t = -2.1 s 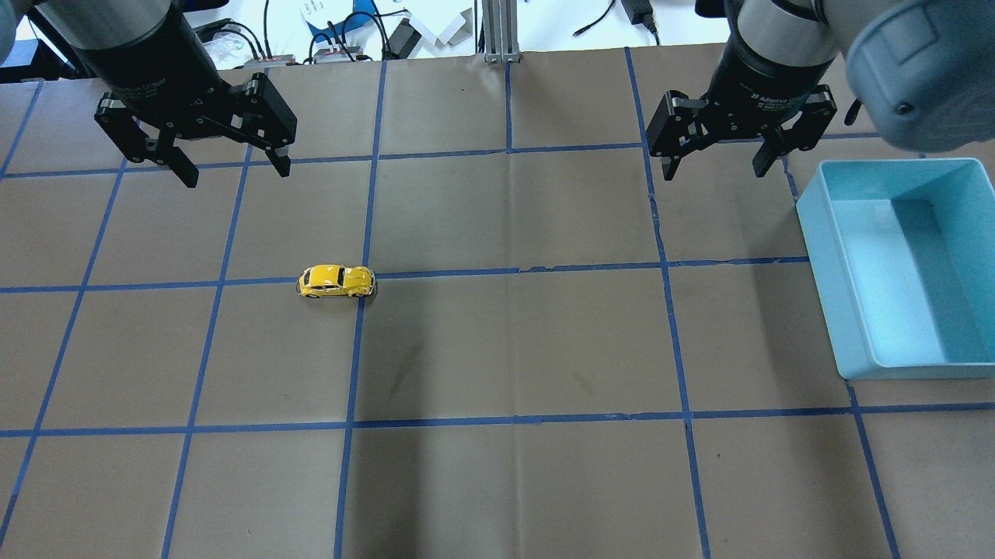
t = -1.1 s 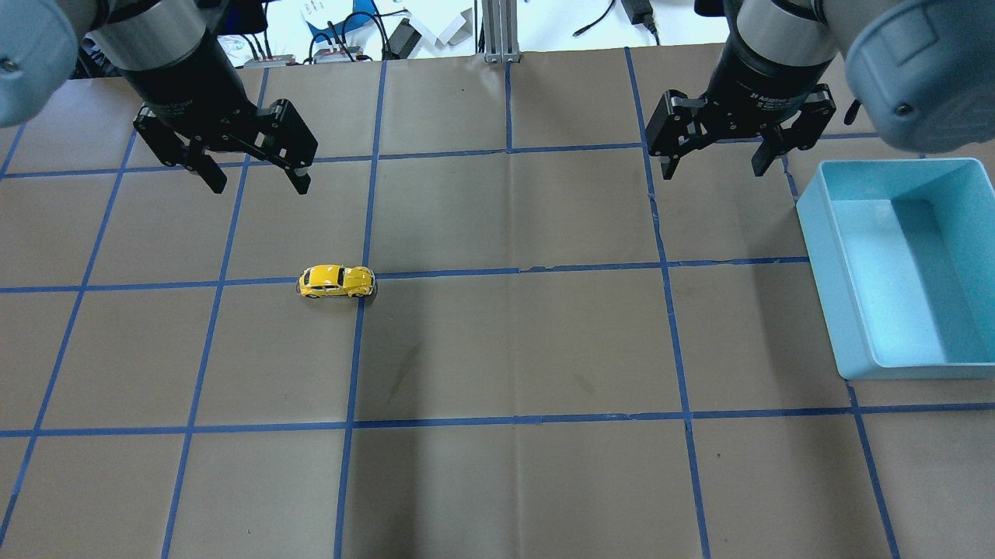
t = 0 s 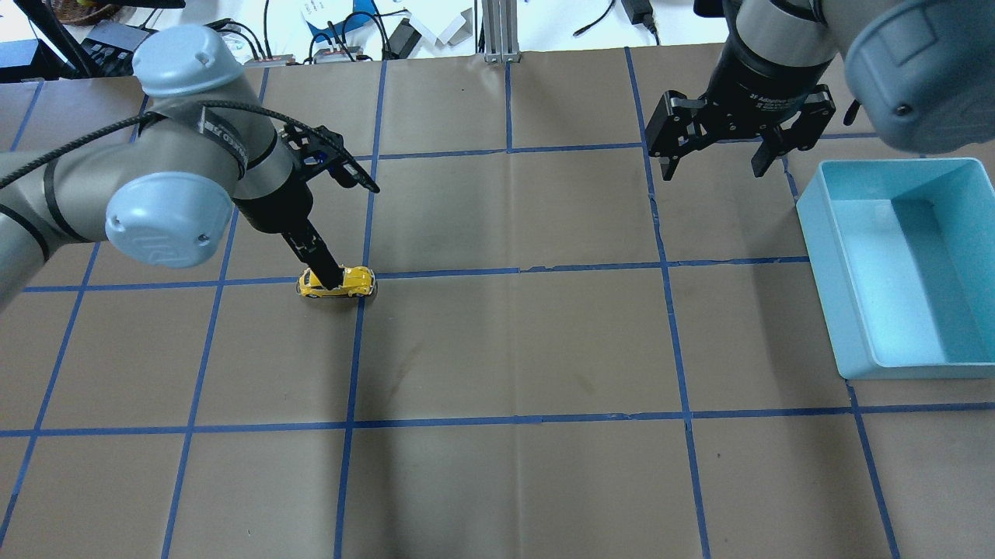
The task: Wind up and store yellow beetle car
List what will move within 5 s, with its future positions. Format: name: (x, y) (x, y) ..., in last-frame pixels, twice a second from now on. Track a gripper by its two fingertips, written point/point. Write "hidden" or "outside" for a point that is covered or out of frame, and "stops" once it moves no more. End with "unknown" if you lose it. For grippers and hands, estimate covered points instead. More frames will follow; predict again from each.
yellow beetle toy car: (337, 281) (337, 281) (337, 281) (337, 281) (337, 282) (337, 286) (350, 284) (362, 283) (374, 281) (366, 285) (359, 285)
robot's left gripper: (311, 244)/(332, 289) (329, 239)/(328, 288) (335, 240)/(327, 287) (333, 251)/(326, 294) (333, 264)/(328, 297) (334, 268)/(330, 295) (345, 266)/(342, 286) (374, 266)/(372, 287) (372, 267)/(368, 288) (364, 271)/(361, 291) (356, 271)/(353, 292)

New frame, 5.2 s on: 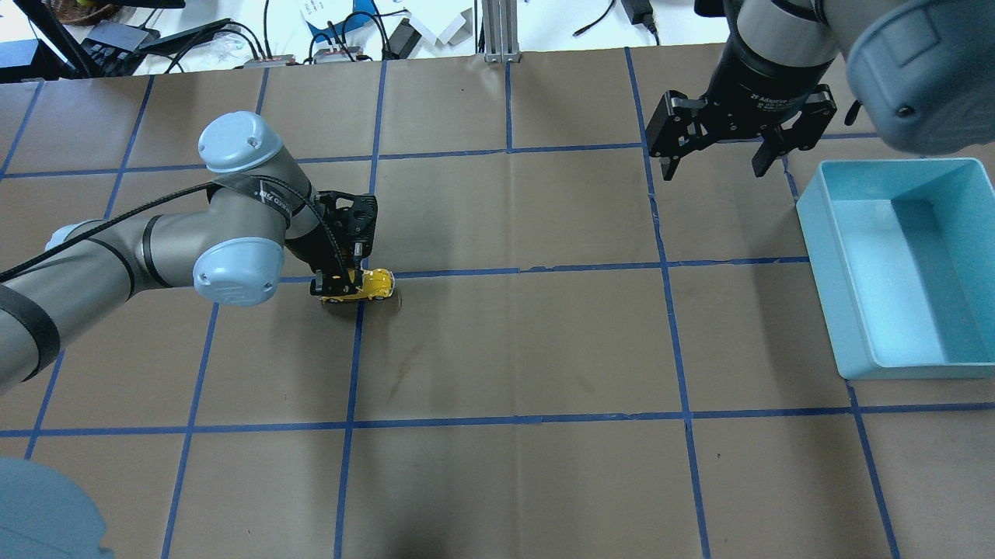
yellow beetle toy car: (356, 286) (353, 287) (348, 287) (333, 287) (323, 287) (311, 287) (299, 287) (288, 287) (277, 288) (266, 289) (258, 290)
robot's left gripper: (354, 271)/(351, 291) (353, 273)/(351, 294) (346, 273)/(344, 294) (328, 273)/(326, 293) (322, 274)/(320, 294) (307, 274)/(305, 294) (296, 273)/(294, 294) (285, 273)/(283, 293) (270, 275)/(269, 295) (261, 277)/(258, 297) (251, 277)/(248, 298)

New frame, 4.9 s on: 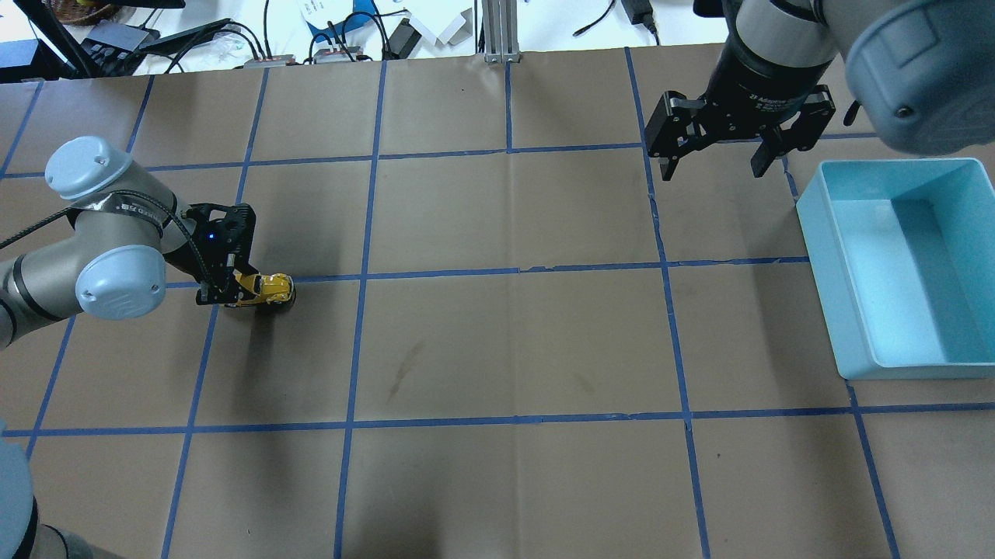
yellow beetle toy car: (257, 290) (272, 289) (288, 288) (363, 281) (547, 266) (667, 254) (728, 248) (763, 244) stops
robot's left gripper: (253, 277)/(251, 297) (243, 278)/(240, 299) (240, 267)/(234, 306) (233, 253)/(229, 303) (242, 222)/(255, 269) (255, 180)/(292, 220) (207, 148)/(269, 173) (148, 148)/(232, 163) (177, 160)/(265, 149) (164, 163)/(255, 152) (167, 162)/(258, 150)
robot's right gripper: (668, 172)/(752, 170) (664, 177)/(747, 174) (664, 186)/(745, 183) (666, 186)/(747, 183) (665, 176)/(746, 173) (664, 176)/(744, 174) (669, 175)/(750, 170) (718, 168)/(792, 148) (799, 184)/(842, 140) (804, 198)/(808, 148) (781, 241)/(771, 191)

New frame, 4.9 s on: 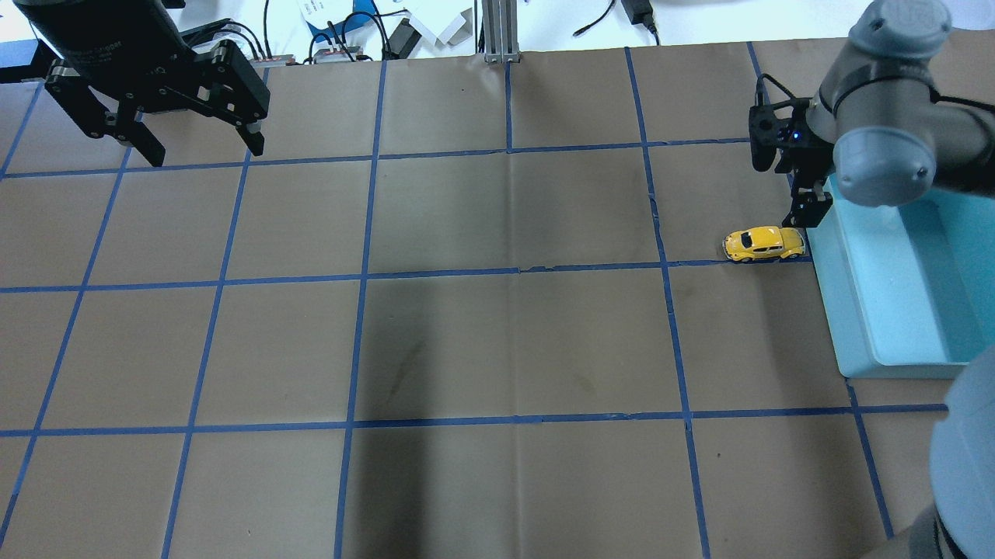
yellow beetle toy car: (763, 244) (763, 244) (761, 239) (768, 202) (798, 174) (851, 175) (920, 254) (934, 295) (927, 303) (910, 308) (910, 309)
robot's left gripper: (166, 162)/(257, 150) (178, 163)/(266, 151) (188, 163)/(273, 154) (202, 158)/(284, 153) (176, 179)/(263, 177) (175, 187)/(261, 184) (175, 190)/(261, 187) (173, 185)/(259, 179) (172, 180)/(259, 174) (182, 183)/(267, 174) (191, 191)/(275, 178)
robot's right gripper: (783, 236)/(774, 186) (769, 259)/(757, 213) (761, 251)/(754, 219) (763, 217)/(760, 191) (790, 169)/(796, 141) (878, 191)/(899, 171) (920, 251)/(952, 248) (921, 287)/(955, 289) (911, 283)/(951, 283) (896, 229)/(961, 216) (839, 163)/(913, 143)

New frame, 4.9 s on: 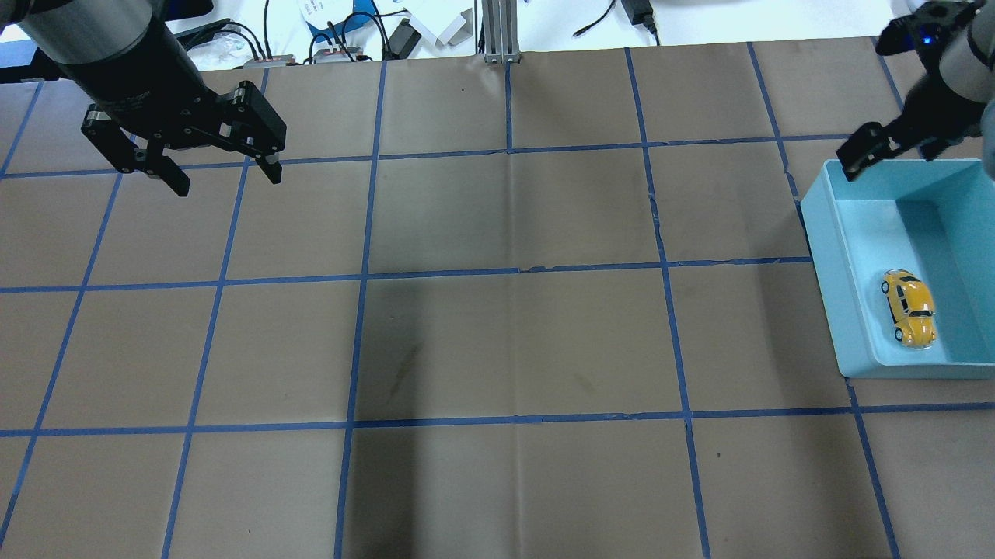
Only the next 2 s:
robot's right gripper: (855, 171)/(928, 153) (731, 115)/(815, 100) (678, 115)/(765, 106) (667, 125)/(753, 116) (668, 128)/(755, 119)

